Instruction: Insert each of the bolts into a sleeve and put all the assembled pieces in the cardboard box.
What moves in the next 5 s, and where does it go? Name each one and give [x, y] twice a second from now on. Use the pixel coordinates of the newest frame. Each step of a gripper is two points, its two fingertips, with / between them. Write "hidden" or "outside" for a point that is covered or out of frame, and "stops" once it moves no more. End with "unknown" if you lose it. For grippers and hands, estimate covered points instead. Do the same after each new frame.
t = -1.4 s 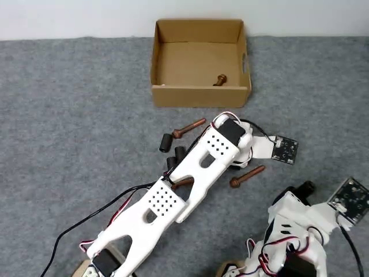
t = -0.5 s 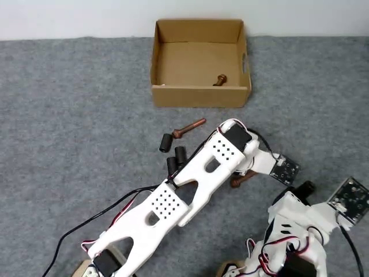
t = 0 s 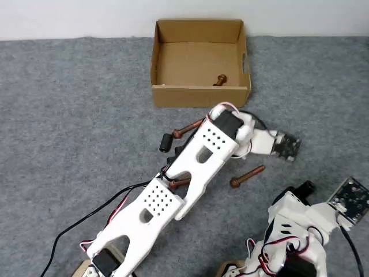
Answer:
copper bolt: hidden hidden hidden hidden hidden [150, 161] [148, 149] [151, 145] [163, 155] [170, 166] [172, 172]
black sleeve: [304, 190] [288, 187] [272, 184] [259, 182] [252, 181] [233, 175] [193, 173] [175, 176] stops
left gripper: [217, 141]/[217, 148] [206, 141]/[209, 147] [195, 140]/[201, 146] [183, 140]/[192, 144] [169, 140]/[179, 142] [151, 139]/[164, 137] [137, 136]/[150, 134] [137, 132]/[150, 130] [150, 142]/[163, 143] [160, 158]/[175, 169] [161, 166]/[195, 182]
right gripper: [295, 189]/[305, 196] [280, 188]/[290, 194] [264, 186]/[275, 191] [251, 185]/[264, 189] [244, 184]/[257, 186] [226, 179]/[240, 179] [187, 177]/[200, 175] [170, 181]/[182, 176] [168, 178]/[181, 173] stops

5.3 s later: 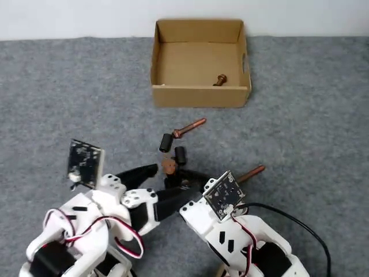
copper bolt: [172, 175] [193, 163] [224, 145] [232, 101] [219, 60] [206, 59] hidden [195, 83] stops
black sleeve: [172, 177] [193, 164] [224, 145] [233, 101] [220, 60] [205, 58] hidden [194, 81] stops
left gripper: [156, 168]/[197, 188] [108, 152]/[133, 158] [89, 157]/[100, 158] [95, 172]/[101, 173] [99, 176]/[105, 177] [99, 176]/[104, 177] [99, 176]/[104, 177] [99, 176]/[104, 177] [97, 176]/[103, 177] stops
right gripper: [167, 181]/[180, 174] [187, 167]/[200, 162] [217, 150]/[231, 149] [223, 108]/[238, 111] [212, 67]/[225, 69] [201, 61]/[212, 61] [198, 73]/[211, 72] [194, 87]/[208, 86] [187, 111]/[201, 110] [179, 137]/[194, 135] [173, 159]/[188, 156]

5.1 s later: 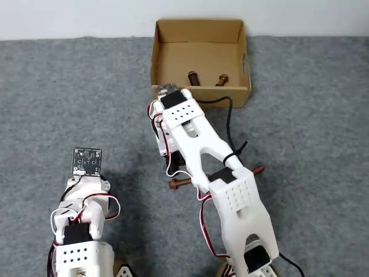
black sleeve: [180, 155] [182, 156] [187, 136] hidden hidden [278, 184] [279, 183] [280, 183] [280, 183] [285, 184] [285, 184]
left gripper: [95, 176]/[100, 177] [95, 176]/[100, 177] [95, 176]/[100, 177] [95, 176]/[100, 177] [95, 176]/[100, 177] [101, 175]/[107, 176] [112, 157]/[118, 159] [129, 166]/[135, 167] [158, 176]/[166, 179] [168, 182]/[176, 196] [171, 173]/[176, 186]
right gripper: [174, 160]/[188, 156] [176, 158]/[187, 156] [180, 138]/[193, 138] [225, 157]/[236, 160] [269, 176]/[280, 181] [271, 182]/[282, 188] [272, 182]/[285, 187] [273, 181]/[285, 187] [273, 181]/[285, 187] [277, 182]/[289, 189] [277, 182]/[289, 189]

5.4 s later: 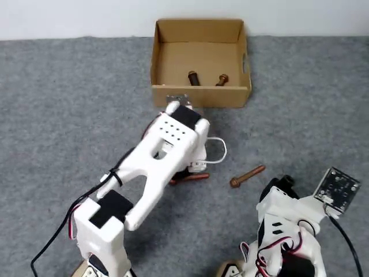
copper bolt: [189, 178] [189, 179] [194, 148] [199, 144] [199, 143] [197, 144] [199, 147] [197, 150] [194, 153] [200, 148] [209, 140]
left gripper: [173, 166]/[175, 178] [171, 181]/[172, 193] [170, 136]/[176, 149] [179, 138]/[184, 150] [176, 133]/[183, 143] [175, 130]/[181, 139] [179, 134]/[184, 143] [182, 139]/[189, 144] [186, 144]/[194, 145] [192, 139]/[202, 141] [200, 133]/[210, 135]

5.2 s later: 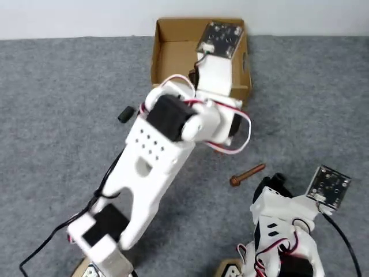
copper bolt: [212, 137] [198, 137] [184, 154] [182, 157] [180, 161] [178, 164] [184, 182] [192, 191] [222, 165] [220, 109] [216, 69]
black sleeve: [276, 182] [250, 182] [230, 184] [217, 185] [203, 186] [190, 188] [191, 189] [191, 189] [222, 166] [220, 110] [216, 69]
left gripper: [203, 130]/[213, 133] [195, 130]/[208, 134] [178, 147]/[191, 151] [174, 149]/[187, 151] [169, 150]/[184, 152] [165, 152]/[180, 152] [172, 173]/[187, 175] [175, 172]/[205, 192] [137, 147]/[141, 149] [126, 160]/[131, 162] [121, 165]/[127, 167]
right gripper: [269, 180]/[282, 186] [243, 182]/[257, 184] [223, 185]/[237, 185] [209, 187]/[223, 184] [196, 189]/[209, 183] [182, 191]/[195, 182] [183, 193]/[196, 182] [183, 193]/[196, 182] [214, 167]/[229, 164] [212, 112]/[226, 112] [209, 72]/[223, 72]

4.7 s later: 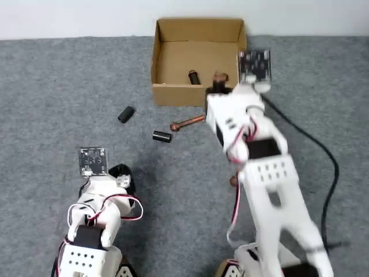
copper bolt: [219, 87] [214, 57] hidden hidden hidden [211, 82] [210, 82] [210, 82] hidden hidden [210, 82]
black sleeve: [219, 87] [214, 57] hidden hidden hidden [211, 81] [211, 81] [211, 81] hidden hidden [211, 81]
copper bolt: [188, 123] [188, 123] [188, 123] [188, 123] [188, 123] [188, 123] hidden hidden hidden [188, 131] [188, 131]
left gripper: [121, 165]/[127, 167] [121, 165]/[127, 167] [117, 165]/[123, 167] [113, 165]/[119, 167] [105, 162]/[110, 165] [101, 162]/[107, 164] stops
right gripper: [210, 91]/[225, 91] [208, 60]/[221, 60] [204, 68]/[218, 67] [200, 75]/[215, 74] [182, 96]/[197, 92] [164, 130]/[176, 121] [159, 141]/[169, 132] [159, 140]/[166, 133] [167, 123]/[176, 118] [207, 117]/[217, 116] [252, 132]/[262, 135]

